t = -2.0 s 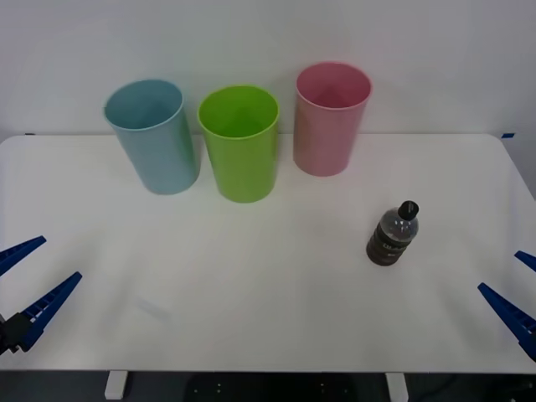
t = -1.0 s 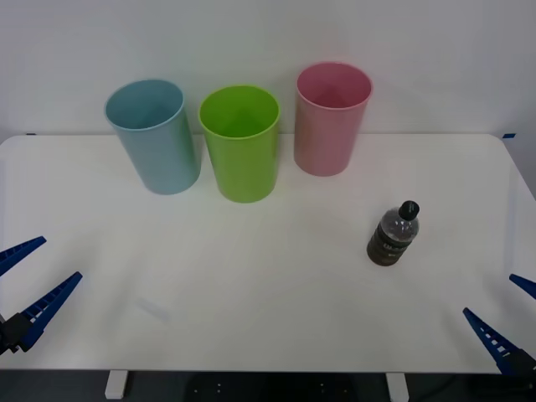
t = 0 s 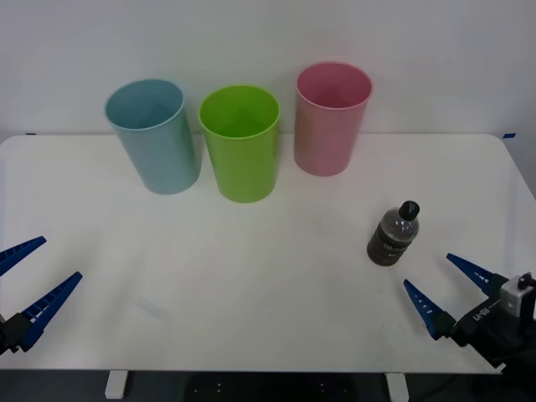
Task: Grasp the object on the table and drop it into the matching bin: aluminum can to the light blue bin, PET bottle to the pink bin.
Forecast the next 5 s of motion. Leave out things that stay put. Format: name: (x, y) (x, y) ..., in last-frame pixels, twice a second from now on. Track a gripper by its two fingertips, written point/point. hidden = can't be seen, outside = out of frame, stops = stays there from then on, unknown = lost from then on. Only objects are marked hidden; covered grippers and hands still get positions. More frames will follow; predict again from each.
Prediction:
PET bottle with black cap and dark label: (394, 234) (394, 234) (394, 234) (394, 234) (395, 234) (396, 234) (395, 228) (398, 204) (407, 168) (404, 111) (399, 64)
robot's right gripper: (409, 281)/(448, 258) (393, 267)/(433, 246) (378, 253)/(417, 234) (363, 238)/(400, 219) (366, 236)/(400, 220) (380, 230)/(389, 226) (379, 227)/(387, 222) (380, 203)/(388, 199) (386, 166)/(394, 162) (380, 113)/(388, 109) (375, 67)/(384, 64)

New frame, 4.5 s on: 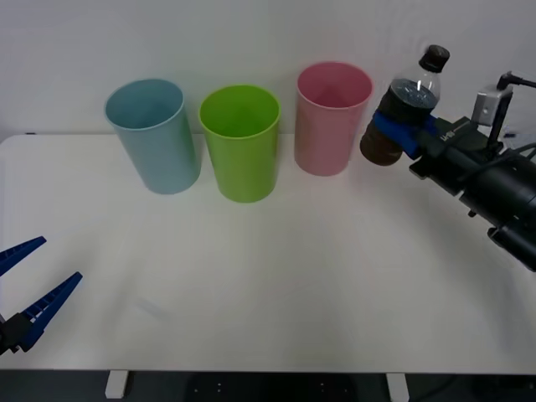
PET bottle with black cap and dark label: (404, 107) (398, 61) (382, 31) (367, 17) (355, 15) (350, 15) (329, 79) (321, 118) stops
robot's right gripper: (380, 109)/(388, 106) (374, 64)/(383, 61) (362, 32)/(371, 30) (346, 21)/(355, 20) (339, 16)/(348, 15) (335, 16)/(345, 15) (316, 17)/(361, 11) (306, 20)/(350, 13) (316, 34)/(354, 24) (342, 85)/(379, 68) (372, 142)/(409, 118)

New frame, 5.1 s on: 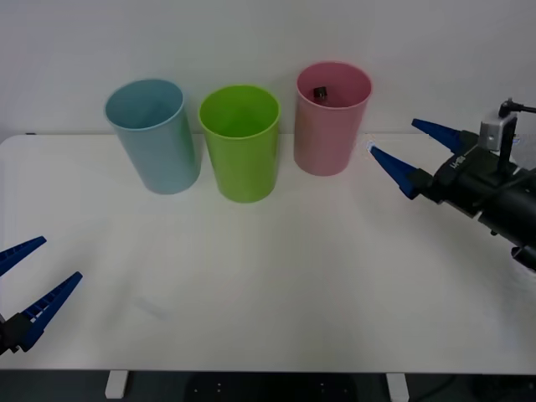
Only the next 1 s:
robot's right gripper: (376, 148)/(412, 123) (397, 187)/(431, 155) (422, 237)/(451, 200)

